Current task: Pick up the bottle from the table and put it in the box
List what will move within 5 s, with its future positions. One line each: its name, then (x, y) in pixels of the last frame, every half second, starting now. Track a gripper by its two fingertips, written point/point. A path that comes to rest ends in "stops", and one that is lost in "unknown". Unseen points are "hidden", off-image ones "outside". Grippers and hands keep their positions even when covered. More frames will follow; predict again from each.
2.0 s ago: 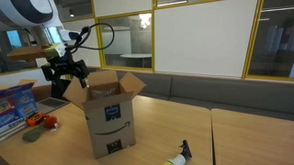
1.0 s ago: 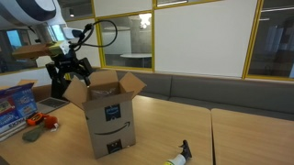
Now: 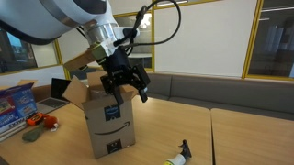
white spray bottle: (172, 163) (172, 163) (172, 163) (172, 163) (172, 163) (172, 163) (172, 163) (172, 163) (171, 157) (167, 137) (164, 103)
gripper: (145, 100)/(123, 104) (142, 144)/(119, 138) (139, 163)/(118, 153) outside outside outside outside outside outside (171, 149)/(157, 142) (170, 113)/(156, 109)

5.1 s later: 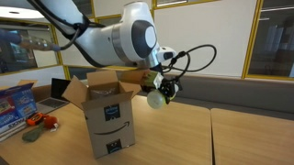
white spray bottle: (164, 94) (144, 68) (120, 62) (100, 67) (91, 79) hidden hidden hidden hidden hidden hidden
gripper: (168, 102)/(154, 99) (149, 74)/(136, 74) (124, 68)/(112, 68) (104, 73)/(92, 71) (93, 84)/(80, 82) (101, 96)/(87, 95) (109, 103)/(94, 102) (114, 99)/(96, 100) (129, 82)/(111, 86) (135, 57)/(113, 64) (123, 52)/(94, 57)

